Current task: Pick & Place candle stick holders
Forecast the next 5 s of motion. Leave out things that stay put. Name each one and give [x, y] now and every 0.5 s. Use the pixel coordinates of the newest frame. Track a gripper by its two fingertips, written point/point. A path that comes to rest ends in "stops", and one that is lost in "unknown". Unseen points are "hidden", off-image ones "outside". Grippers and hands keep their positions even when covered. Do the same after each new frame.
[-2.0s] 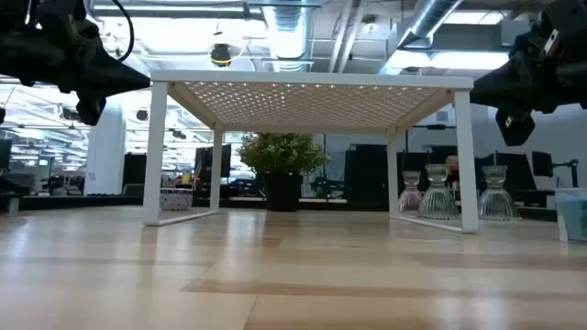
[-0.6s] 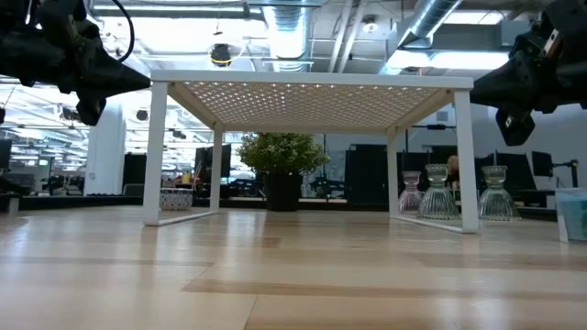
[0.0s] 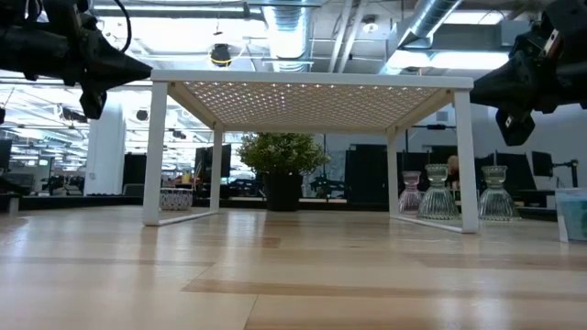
clear ribbed glass candlestick holder: [495, 193] [495, 193] [495, 193] [495, 193] [495, 193] [495, 193] [495, 193] [492, 193] [482, 179] [464, 142] [445, 105]
robot's left gripper: [155, 76]/[155, 75] [156, 57]/[156, 56] [150, 21]/[150, 19] outside outside outside outside stops
robot's right gripper: [456, 98]/[456, 98] [456, 97]/[456, 97] [454, 87]/[454, 87] [442, 4]/[443, 17] [452, 39]/[469, 45] [481, 108]/[500, 106] [489, 154]/[510, 152] [491, 170]/[512, 170] [488, 183]/[501, 183] [498, 178]/[501, 178] [453, 94]/[454, 94]

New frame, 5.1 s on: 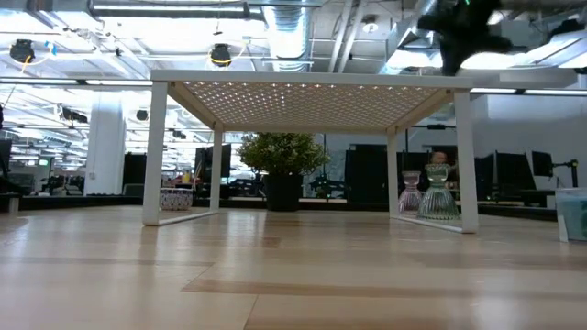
clear ribbed glass candlestick holder: [441, 97] [414, 91] [386, 85] [371, 82] stops
robot's right gripper: [441, 78]/[442, 79] [376, 53]/[377, 54] [366, 64]/[367, 65] [372, 73]/[373, 73] [373, 76]/[374, 77] [372, 77]/[374, 79] [369, 73]/[376, 82] [371, 52]/[379, 61] [409, 107]/[420, 108] [406, 156]/[418, 159] [410, 171]/[422, 173]

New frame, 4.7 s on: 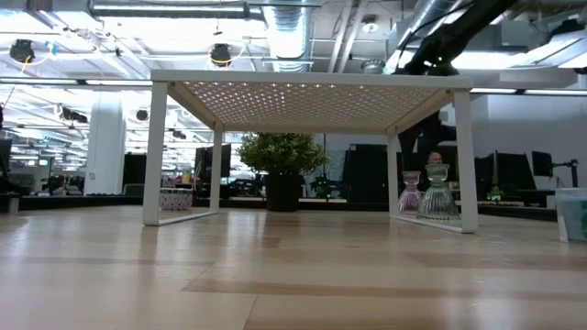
pink ribbed glass candlestick holder: [412, 193] [413, 193] [413, 193] [391, 137] [358, 73] [310, 44] [306, 60] [309, 69] [311, 77] [312, 83] [310, 84]
robot's right gripper: [405, 163]/[417, 166] [411, 179]/[423, 181] [416, 186]/[417, 186] [405, 142]/[406, 142] [355, 54]/[355, 54] [310, 33]/[311, 34] [309, 54]/[310, 56] [314, 66]/[314, 67] [312, 69]/[312, 70] [311, 75]/[311, 76] [309, 73]/[312, 79]

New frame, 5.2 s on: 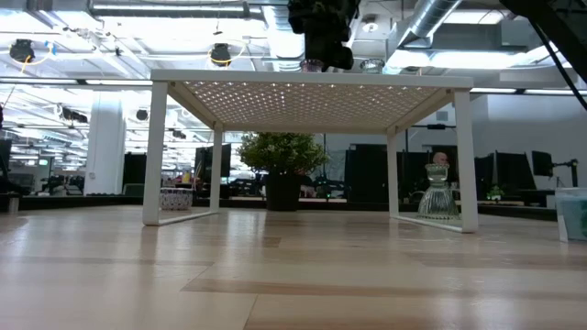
green ribbed glass candlestick holder: [437, 192] [437, 192] [437, 192] [437, 192] [437, 192] [437, 192] [436, 192] [428, 183] [402, 128] [317, 68] [258, 59]
robot's right gripper: [307, 72]/[311, 80] [304, 75]/[308, 82] [303, 60]/[309, 73] [355, 47]/[363, 54] [420, 112]/[431, 116] [433, 152]/[445, 156] [436, 173]/[447, 177] [433, 182]/[435, 182] [404, 109]/[405, 109] [314, 42]/[314, 43] [260, 47]/[261, 48]

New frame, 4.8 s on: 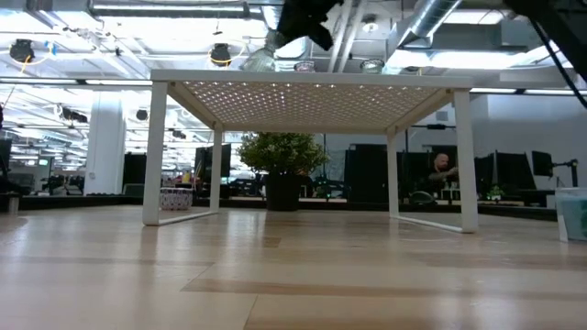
green ribbed glass candlestick holder: [263, 57] [250, 63] [255, 72] [259, 81] [257, 80] [256, 80] [255, 80] [257, 80] stops
robot's right gripper: [272, 45]/[273, 46] [258, 53]/[259, 54] [256, 72]/[256, 74] [256, 72]/[258, 75] [255, 72]/[258, 76] [254, 70]/[256, 74] [254, 70]/[256, 75] [253, 68]/[259, 78] [255, 64]/[264, 77] [249, 28]/[257, 43] [326, 2]/[327, 5]

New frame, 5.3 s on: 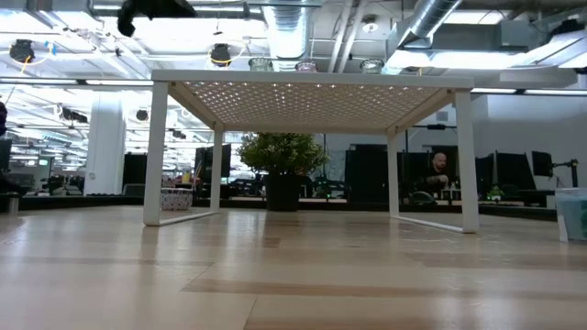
short patterned candle holder: [176, 199] [176, 199] [176, 199] [176, 199] [176, 199] [176, 199] [176, 199] [176, 199] [179, 194] [182, 176] hidden
robot's left gripper: [193, 13]/[193, 13] [186, 63]/[188, 61] [169, 109]/[188, 105] [166, 163]/[189, 161] [170, 176]/[193, 173] [171, 176]/[197, 173] [170, 191]/[196, 189] [170, 201]/[195, 199] [172, 201]/[194, 199] [179, 164]/[201, 158] [187, 76]/[201, 52]
robot's right gripper: outside outside outside/[433, 2] outside outside outside/[429, 2] stops

